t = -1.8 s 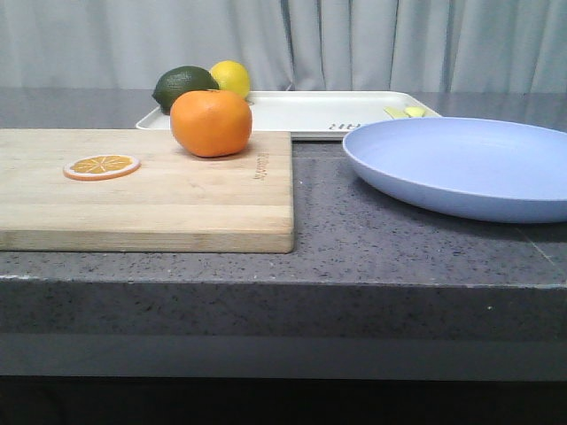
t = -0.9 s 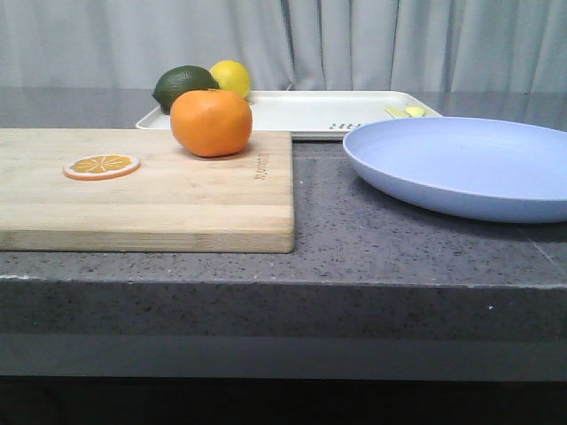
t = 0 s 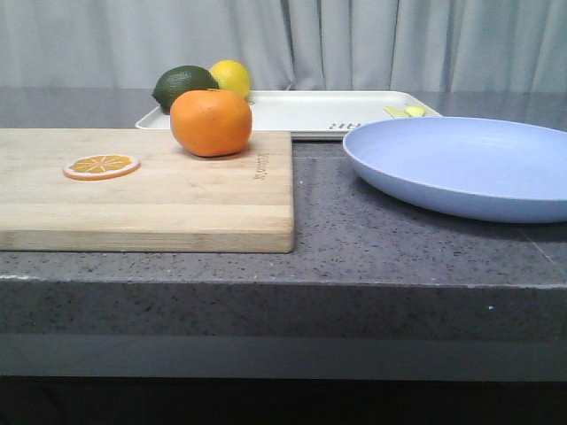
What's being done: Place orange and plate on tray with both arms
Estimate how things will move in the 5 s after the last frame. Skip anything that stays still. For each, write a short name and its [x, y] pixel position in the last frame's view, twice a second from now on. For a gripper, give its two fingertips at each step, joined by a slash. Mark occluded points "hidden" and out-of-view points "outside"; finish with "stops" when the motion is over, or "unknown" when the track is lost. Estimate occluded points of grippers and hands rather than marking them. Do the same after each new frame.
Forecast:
whole orange: [211, 123] [211, 123] [211, 123] [211, 123] [211, 123] [211, 123] [211, 123] [217, 118] [344, 109] [461, 116] [469, 144]
left gripper: outside outside outside outside outside [174, 78]/[255, 86] [176, 112]/[258, 124] [184, 133]/[266, 148] [307, 125]/[396, 141] [418, 128]/[517, 147] [418, 93]/[534, 107]

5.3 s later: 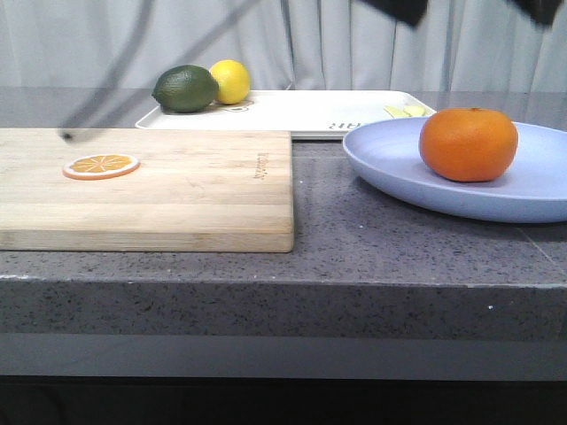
whole orange: [469, 144] [469, 144] [469, 144] [469, 144] [469, 144] [469, 144] [469, 144] [463, 145] [453, 145] [438, 124] [408, 43]
light blue plate: [480, 168] [480, 168] [480, 168] [480, 168] [480, 168] [480, 168] [480, 168] [475, 169] [467, 170] [452, 148] [421, 64]

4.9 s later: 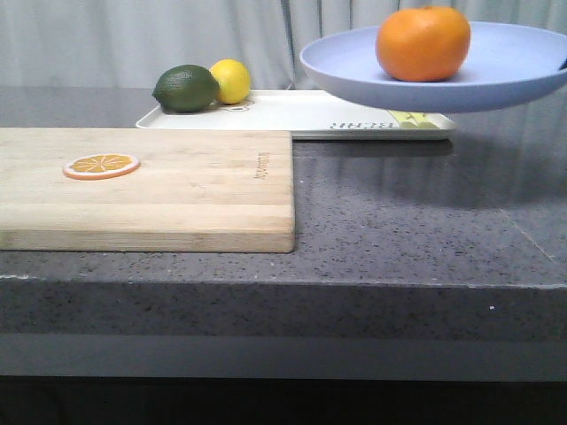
whole orange: [423, 44] [343, 38] [327, 60] [314, 80] [314, 83] [312, 89] stops
light blue plate: [437, 66] [352, 56] [335, 77] [321, 94] [320, 97] [321, 102] [322, 105] stops
right gripper: [560, 69]/[565, 85] [448, 55]/[456, 70] [419, 77]/[426, 90] [397, 94]/[403, 107] [396, 98]/[402, 110] [393, 98]/[402, 111] [391, 101]/[407, 114] outside outside outside outside

